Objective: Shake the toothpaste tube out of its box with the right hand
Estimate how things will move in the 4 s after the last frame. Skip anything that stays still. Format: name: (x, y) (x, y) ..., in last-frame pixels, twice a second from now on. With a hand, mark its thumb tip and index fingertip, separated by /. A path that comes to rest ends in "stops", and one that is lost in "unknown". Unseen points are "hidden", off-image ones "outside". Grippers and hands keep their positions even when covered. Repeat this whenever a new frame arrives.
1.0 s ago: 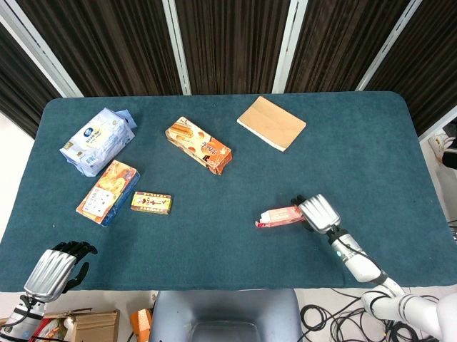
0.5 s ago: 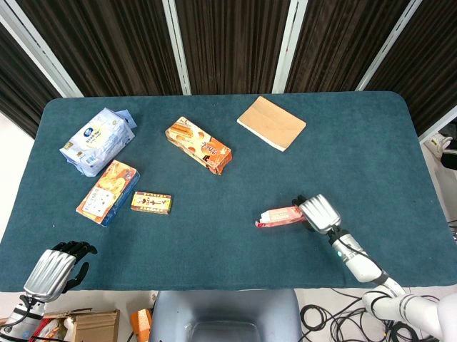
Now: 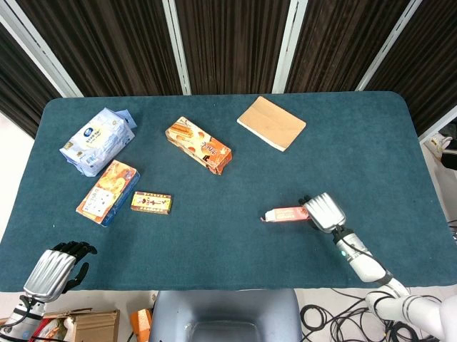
pink toothpaste box: (298, 213) (300, 204) (307, 196) (308, 190) (308, 184) (316, 176) (300, 214) (293, 233) (293, 233)
pink toothpaste tube with white cap: hidden hidden hidden hidden (280, 205) (251, 203) stops
right robot hand: (310, 222)/(300, 202) (310, 209)/(299, 193) (325, 191)/(300, 189) (326, 186)/(300, 182) (328, 182)/(303, 174) (325, 185)/(316, 167) (314, 224)/(305, 202) (308, 240)/(296, 210) (308, 237)/(294, 197)

